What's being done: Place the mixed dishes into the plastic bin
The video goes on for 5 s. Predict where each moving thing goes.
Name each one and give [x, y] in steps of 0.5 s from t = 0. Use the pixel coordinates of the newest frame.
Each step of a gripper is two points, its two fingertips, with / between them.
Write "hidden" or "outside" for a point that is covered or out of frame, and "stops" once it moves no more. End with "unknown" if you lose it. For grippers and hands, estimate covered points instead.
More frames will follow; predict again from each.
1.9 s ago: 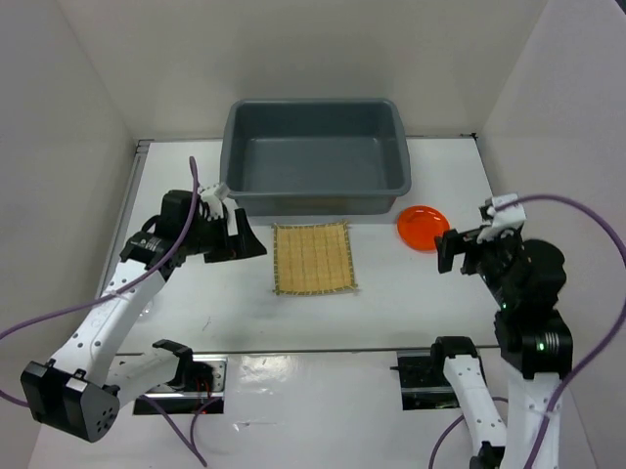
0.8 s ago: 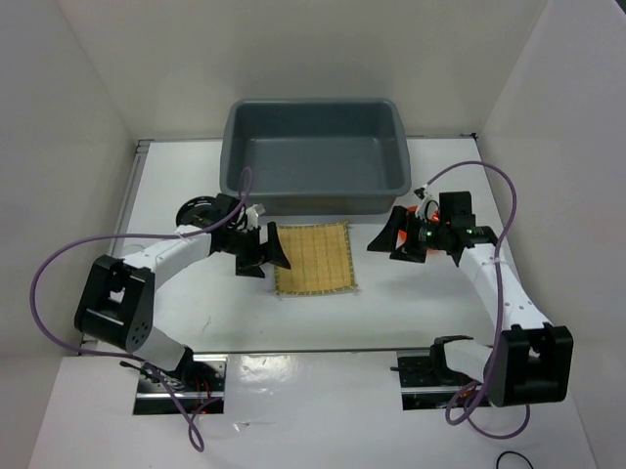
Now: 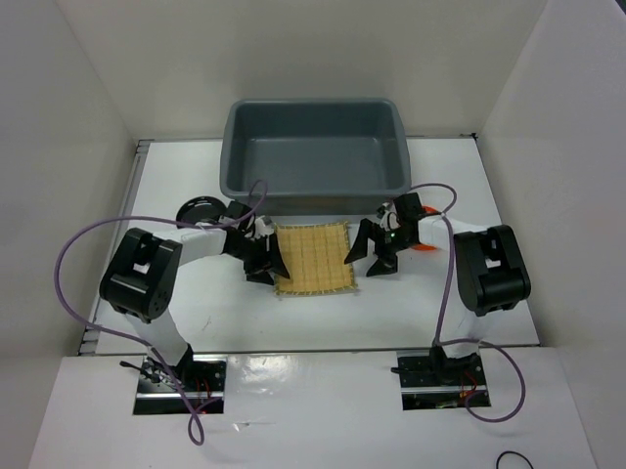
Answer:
woven bamboo mat: [314, 259] [325, 259] [336, 236] [331, 194] [325, 130] [336, 142] [333, 159] [332, 164] stops
robot's left gripper: [273, 283]/[289, 277] [293, 300]/[301, 296] [288, 297]/[310, 292] [276, 250]/[303, 245] [243, 255]/[273, 248] [229, 225]/[259, 215] [207, 213]/[235, 197] [204, 208]/[231, 192] [205, 218]/[231, 202] [207, 234]/[233, 217] [210, 244]/[235, 227]
robot's right gripper: [346, 262]/[367, 274] [333, 270]/[342, 275] [350, 258]/[353, 258] [358, 206]/[361, 206] [344, 143]/[345, 144] [351, 145]/[354, 146] [345, 165]/[361, 172] [353, 147]/[378, 156] [466, 175]/[489, 189] [432, 224]/[451, 235] [432, 233]/[433, 234]

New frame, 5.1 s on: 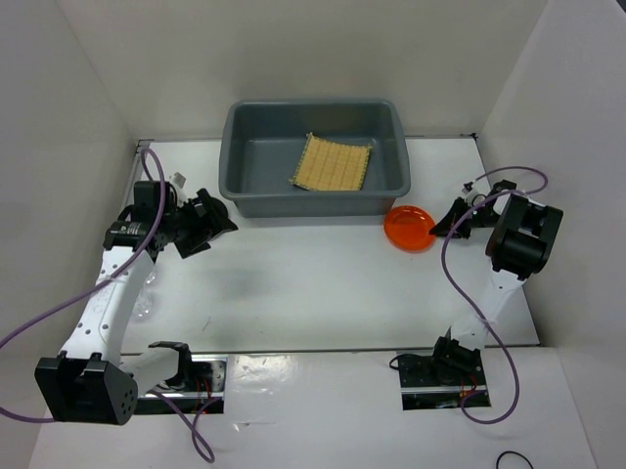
orange plate: [410, 228] [446, 209] [401, 104] [334, 143] [324, 153] [341, 154] [347, 155] stops
black plate: [202, 218] [202, 218] [202, 218] [202, 218] [202, 218] [202, 218] [203, 218] [206, 216] [218, 212] [215, 192] [175, 60]
robot's left gripper: [210, 244]/[236, 227] [213, 243]/[238, 226] [208, 233]/[235, 216] [187, 215]/[219, 204] [182, 218]/[215, 208] [174, 213]/[207, 202] [170, 236]/[192, 216] [181, 221]/[198, 202] [197, 216]/[198, 215] [194, 209]/[194, 209] [160, 68]/[160, 68]
robot's right gripper: [431, 234]/[431, 234] [472, 209]/[472, 209] [422, 88]/[422, 88] [348, 143]/[348, 143] [347, 150]/[347, 150] [356, 148]/[376, 145] [400, 103]/[424, 101] [398, 101]/[421, 95] [407, 101]/[431, 96] [409, 103]/[434, 99] [411, 103]/[438, 99]

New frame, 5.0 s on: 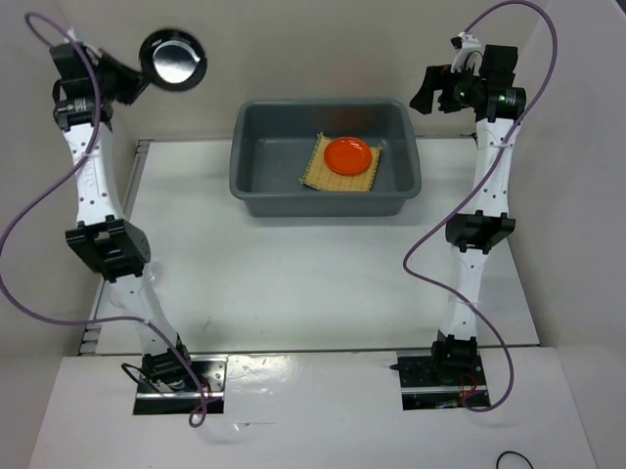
black plate: [173, 60] [306, 108] [360, 126] [339, 144] [341, 153] stops
clear plastic cup: [138, 265] [138, 265] [138, 265] [138, 265] [138, 265] [138, 265] [138, 265] [138, 265] [138, 267] [140, 171] [258, 135]
robot's left gripper: [154, 78]/[154, 78] [294, 115]/[294, 115] [338, 134]/[338, 134] [322, 155]/[322, 155] [322, 160]/[327, 152] [312, 171]/[329, 153] [177, 142]/[210, 121] [133, 255]/[159, 233] [143, 267]/[167, 248] [147, 179]/[149, 176] [272, 138]/[275, 138]
robot's right gripper: [410, 104]/[437, 99] [421, 91]/[452, 85] [427, 89]/[460, 84] [421, 90]/[454, 84] [420, 91]/[452, 85] [415, 92]/[446, 85] [388, 99]/[415, 90] [365, 108]/[390, 97] [365, 112]/[391, 102] stops

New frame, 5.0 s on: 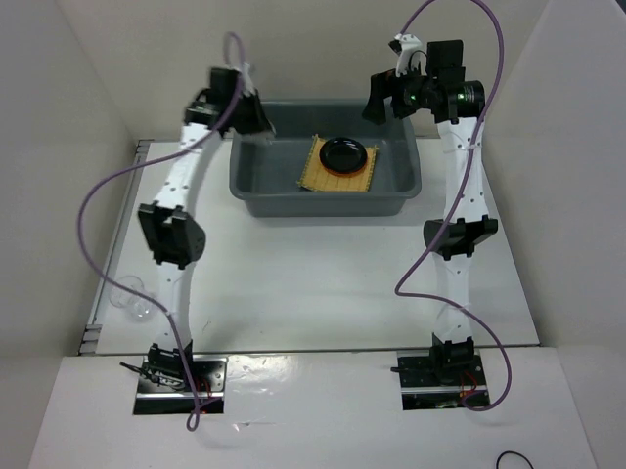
clear plastic cup: [258, 131] [259, 179] stops
clear plastic cup: [132, 296] [132, 296] [132, 296] [132, 296] [132, 296] [132, 296] [144, 288] [153, 166] [251, 141] [271, 156] [273, 158]
robot's left gripper: [265, 126]/[268, 126] [271, 184]/[274, 184] [250, 164]/[275, 166] [136, 255]/[168, 235] [135, 275]/[162, 251] [135, 280]/[161, 257] [152, 281]/[157, 277] [156, 161]/[158, 160] [270, 129]/[271, 128] [280, 157]/[282, 157] [268, 156]/[291, 152]
robot's right gripper: [363, 115]/[390, 104] [366, 113]/[393, 101] [366, 114]/[394, 102] [357, 114]/[383, 101] [353, 118]/[378, 106] [353, 119]/[377, 107] [352, 120]/[377, 108] [351, 124]/[375, 113] [353, 123]/[377, 112] [354, 123]/[378, 112] [357, 123]/[383, 113]

